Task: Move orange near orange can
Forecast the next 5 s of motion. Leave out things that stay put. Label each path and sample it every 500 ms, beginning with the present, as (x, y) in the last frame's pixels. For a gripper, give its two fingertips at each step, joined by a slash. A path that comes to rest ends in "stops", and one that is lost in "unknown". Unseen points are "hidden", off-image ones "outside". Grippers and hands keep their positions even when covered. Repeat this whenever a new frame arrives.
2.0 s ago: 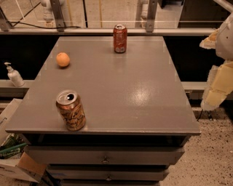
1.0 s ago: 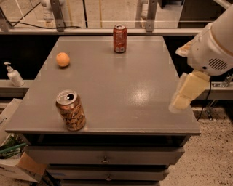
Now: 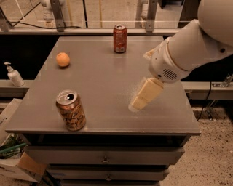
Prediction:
orange fruit: (63, 60) (63, 60) (63, 60) (63, 60) (63, 60) (63, 60) (63, 60) (63, 59) (62, 58) (67, 56) (83, 55)
robot gripper: (132, 109)/(144, 56) (120, 102)/(137, 52) (100, 92)/(121, 48) (71, 81)/(94, 45) (51, 76)/(75, 44) (43, 74)/(69, 45) (41, 73)/(67, 46) (44, 71)/(67, 48) (52, 64)/(65, 52) (62, 60)/(69, 53) (77, 60)/(84, 52)

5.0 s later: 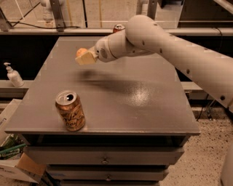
orange fruit: (83, 55) (97, 64) (103, 73) (106, 82) (110, 91) (105, 99) (101, 111) (97, 117) (94, 118) stops
robot gripper: (77, 60)/(84, 52) (91, 71)/(98, 60) (98, 81)/(104, 68) (101, 91)/(107, 76) (105, 101)/(109, 83) (101, 108)/(103, 91) (98, 121)/(98, 103) (94, 128)/(93, 109) (91, 130)/(90, 111) stops

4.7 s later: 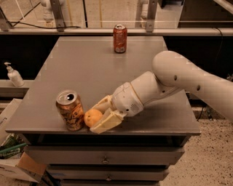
orange fruit: (94, 118) (93, 117) (100, 113) (109, 111) (115, 112) (113, 109) (111, 110) (109, 112) (108, 115) (107, 113) (108, 113)
robot gripper: (91, 130)/(90, 111) (91, 129)/(90, 109) (97, 136)/(92, 101) (104, 142)/(96, 93) (107, 140)/(100, 90) (114, 137)/(108, 85) (124, 138)/(118, 86) (131, 141)/(125, 89) (130, 146)/(123, 93) (126, 149)/(119, 94) (129, 144)/(122, 88)

